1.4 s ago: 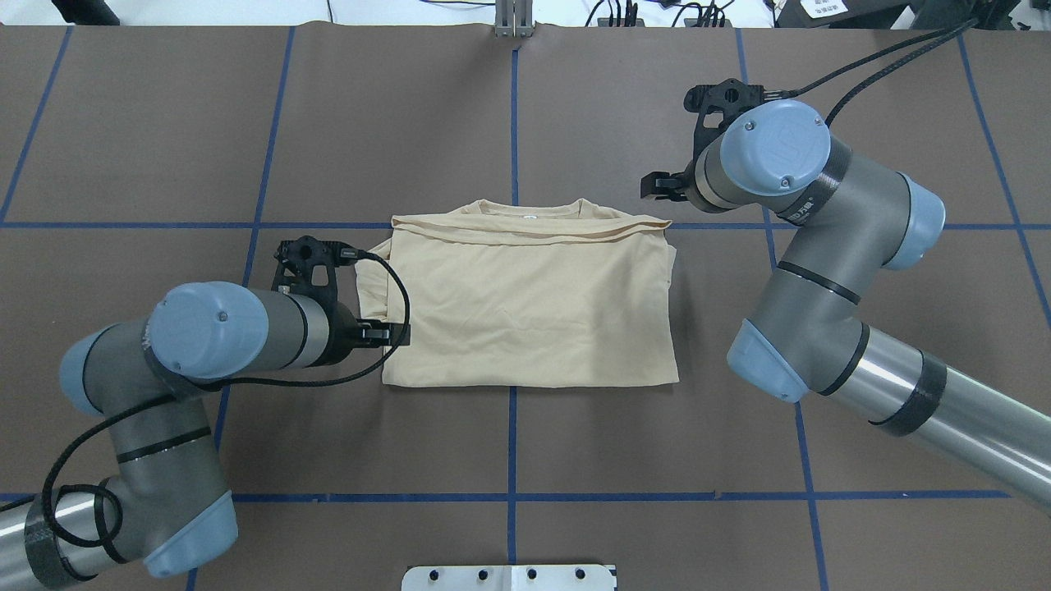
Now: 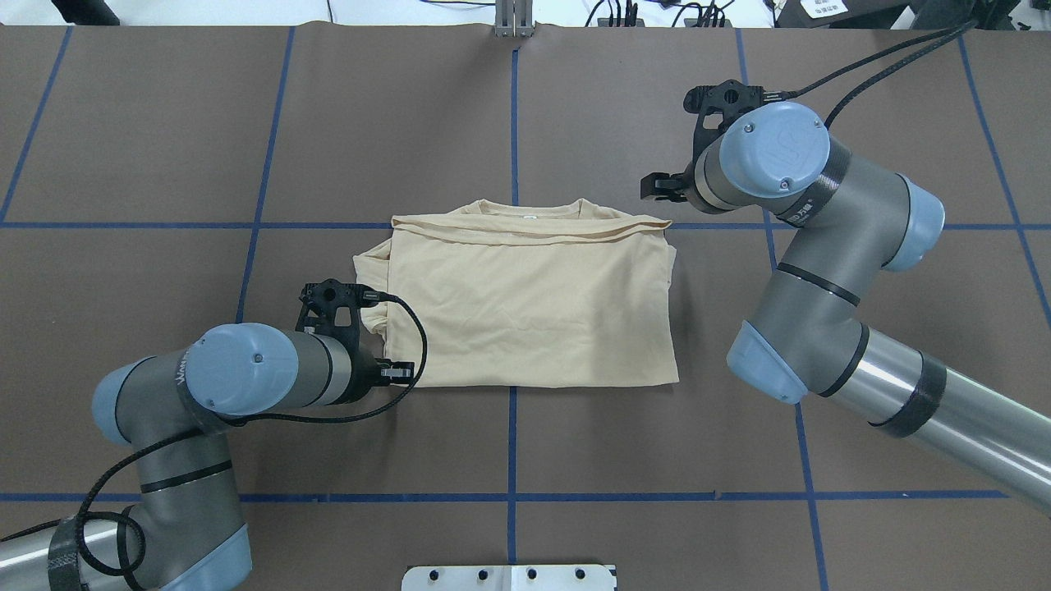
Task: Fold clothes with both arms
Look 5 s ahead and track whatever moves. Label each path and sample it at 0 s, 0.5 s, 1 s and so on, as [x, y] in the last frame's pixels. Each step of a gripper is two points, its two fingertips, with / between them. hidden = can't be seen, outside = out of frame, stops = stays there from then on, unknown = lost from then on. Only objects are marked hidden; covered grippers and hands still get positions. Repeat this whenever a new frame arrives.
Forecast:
cream T-shirt: [527, 297] [511, 296] [495, 295] [475, 287] [449, 262] [423, 237] [412, 227] stops
robot's left gripper: [387, 372]/[406, 373] [395, 375]/[396, 375] [354, 340]/[355, 340] [302, 220]/[303, 221] [338, 111]/[339, 112] [312, 88]/[342, 98] [283, 97]/[337, 115] stops
robot's right gripper: [657, 195]/[720, 196] [657, 195]/[719, 196] [657, 196]/[719, 197] [655, 197]/[718, 198] [653, 197]/[715, 198] [635, 199]/[697, 203] [538, 214]/[596, 229] [493, 248]/[531, 260] [498, 267]/[524, 275] stops

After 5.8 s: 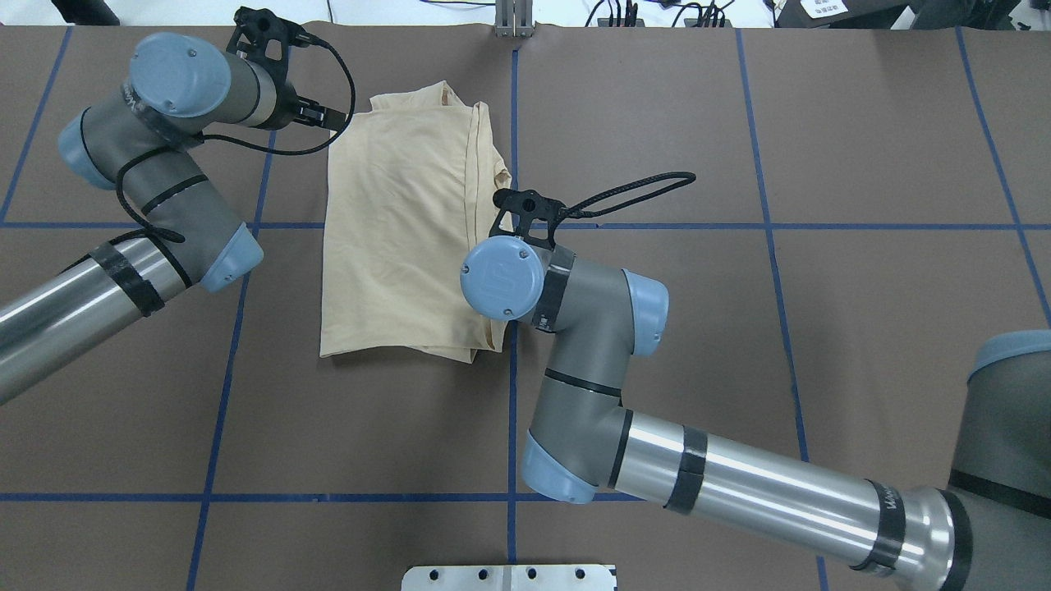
cream T-shirt: [415, 228] [483, 272] [495, 284] [496, 286] [496, 286] [496, 286] [496, 286] [500, 287] [504, 288] stops
robot's right gripper: [543, 282]/[544, 282] [599, 334]/[599, 334] [596, 341]/[613, 343] [546, 305]/[606, 312] [543, 314]/[602, 318] [549, 320]/[609, 322] [539, 319]/[598, 320] [546, 322]/[604, 321] [559, 321]/[617, 317] [563, 318]/[621, 313] [574, 318]/[631, 310]

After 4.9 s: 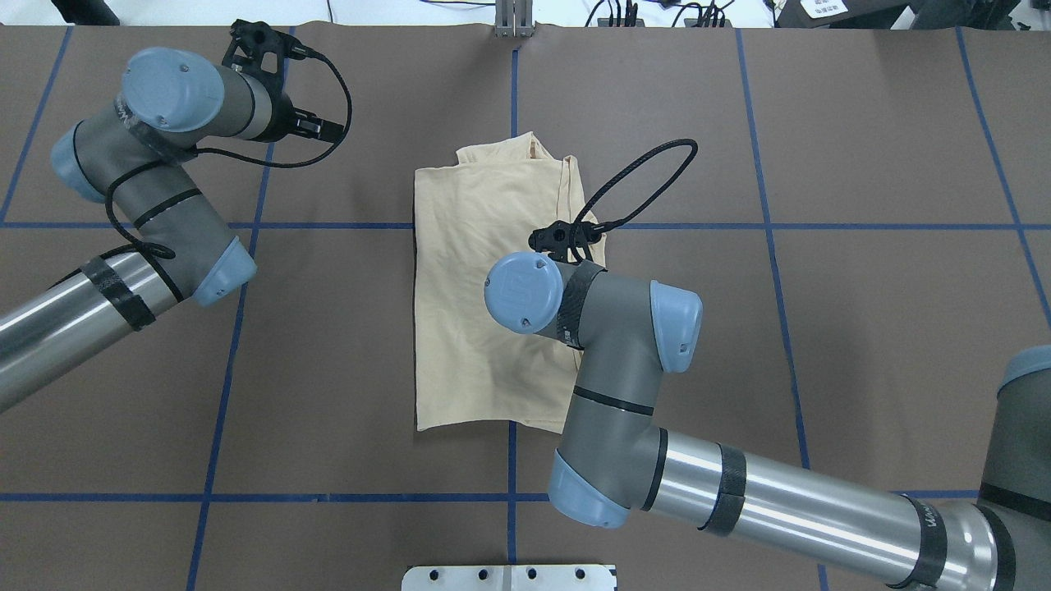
robot's left gripper: [281, 115]/[335, 133] [282, 116]/[336, 134] [283, 118]/[337, 137] [283, 119]/[337, 137] [284, 118]/[338, 136] [284, 118]/[338, 136] [284, 118]/[338, 136] [285, 119]/[339, 137] [290, 118]/[344, 136] [330, 175]/[385, 183] [396, 320]/[458, 324]
robot's right gripper: [570, 319]/[627, 312] [608, 310]/[666, 297] [658, 312]/[717, 298] [618, 272]/[680, 259] [553, 242]/[612, 234] [558, 245]/[614, 236] [574, 241]/[628, 231] [615, 228]/[669, 212] [644, 206]/[702, 188] [642, 217]/[711, 205] [633, 250]/[702, 249]

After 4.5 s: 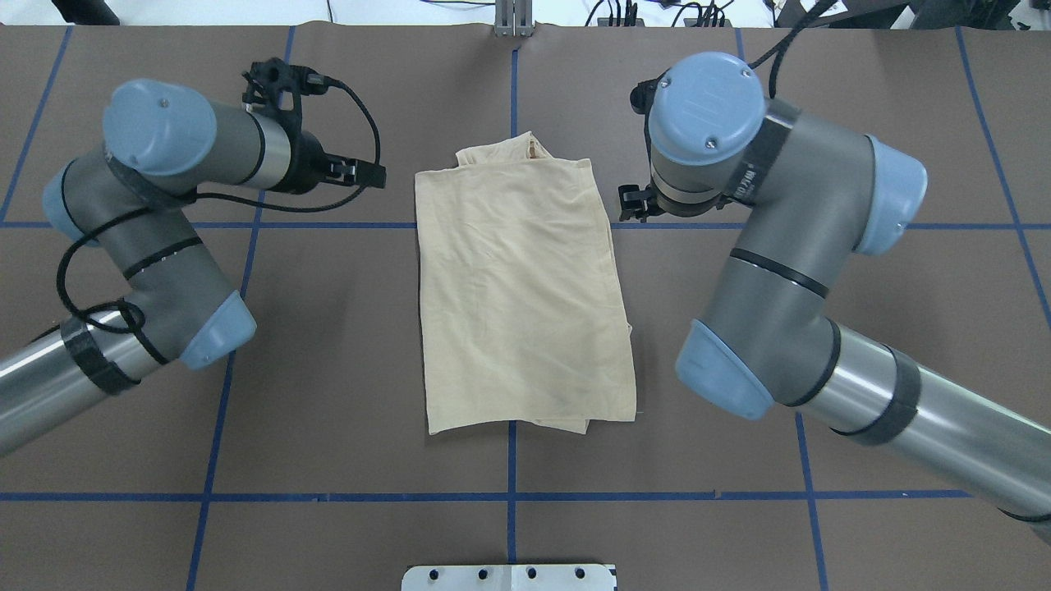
robot's left gripper: [328, 170]/[382, 179] [395, 316]/[456, 320] [417, 403]/[476, 403] [431, 418]/[461, 418] [428, 420]/[457, 418] [426, 421]/[456, 418] [429, 422]/[457, 419] [429, 424]/[457, 422] [435, 431]/[458, 428] [443, 431]/[451, 430] [443, 424]/[445, 424]
robot's right gripper: [642, 216]/[711, 203] [633, 249]/[702, 248] [628, 260]/[696, 261] [626, 265]/[695, 264] [626, 266]/[694, 266] [624, 269]/[693, 268] [624, 269]/[693, 268] [625, 270]/[693, 269] [625, 271]/[693, 270] [624, 274]/[692, 273] [609, 291]/[677, 293]

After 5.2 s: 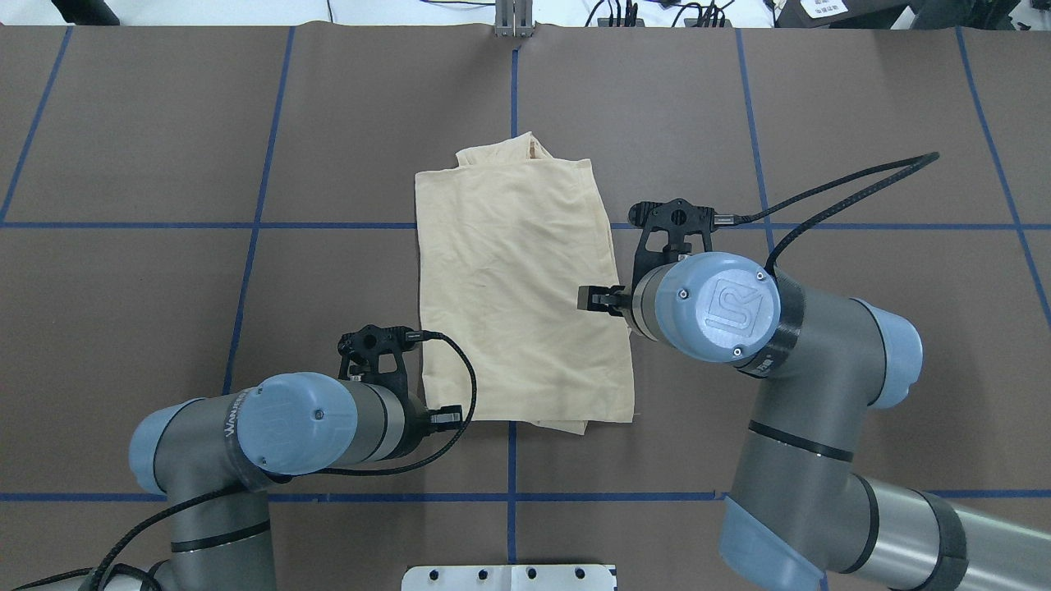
cream T-shirt: [521, 291] [521, 291] [521, 291] [521, 291] [521, 291] [521, 293] [526, 317] [530, 340] [535, 354] [537, 355] [534, 339]
robot's left gripper: [439, 423]/[440, 423] [438, 426]/[439, 426] [441, 427]/[442, 427] [442, 429]/[443, 429] [443, 429]/[444, 429] [443, 430]/[444, 430] [445, 430]/[446, 430] [452, 434]/[453, 434] [436, 465]/[437, 465] [451, 428]/[452, 427] [446, 349]/[448, 349]
robot's right gripper: [598, 302]/[666, 308] [565, 347]/[626, 365] [561, 370]/[604, 389] [566, 376]/[607, 395] [572, 377]/[609, 394] [579, 380]/[584, 382] [577, 374]/[581, 376] [579, 394]/[583, 395] [603, 446]/[608, 448] [592, 383]/[596, 385] [581, 325]/[585, 326]

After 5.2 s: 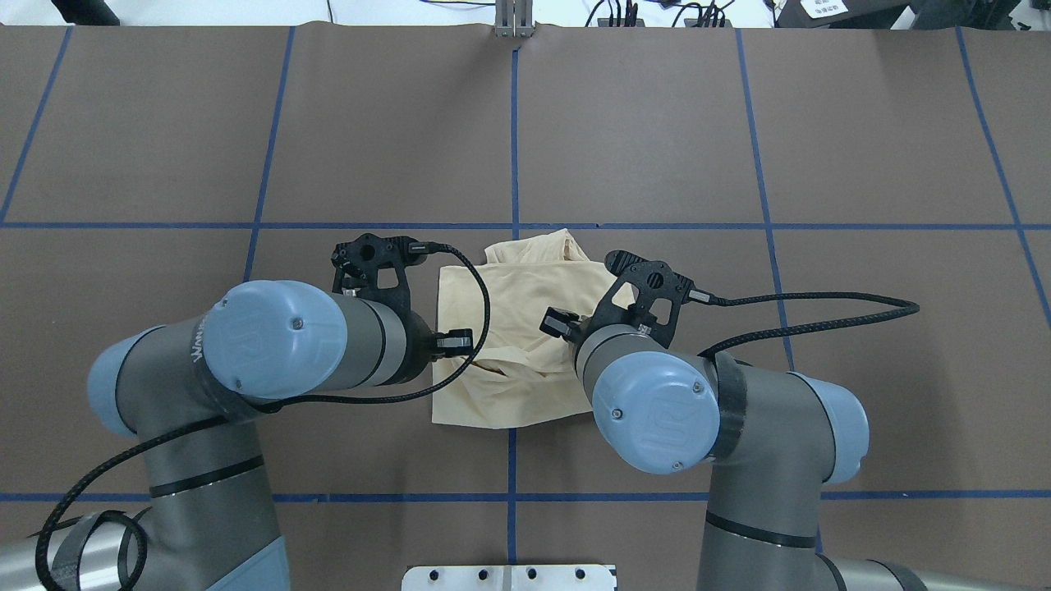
cream T-shirt: [534, 335] [534, 324] [534, 321] [534, 318] stops
robot's left gripper: [446, 328]/[447, 328] [445, 285]/[446, 285] [436, 269]/[438, 269] [414, 251]/[455, 253] [357, 211]/[415, 224] [346, 204]/[404, 219] [346, 205]/[404, 219] [347, 206]/[405, 219] [348, 206]/[406, 220] [349, 207]/[407, 221] [319, 210]/[378, 226]
robot's right gripper: [580, 314]/[585, 315] [578, 283]/[582, 285] [580, 268]/[584, 270] [551, 236]/[578, 244] [520, 233]/[583, 250] [506, 301]/[568, 314] [518, 308]/[569, 312] [538, 257]/[582, 257] [577, 190]/[623, 185] [574, 176]/[633, 171] [656, 168]/[718, 164]

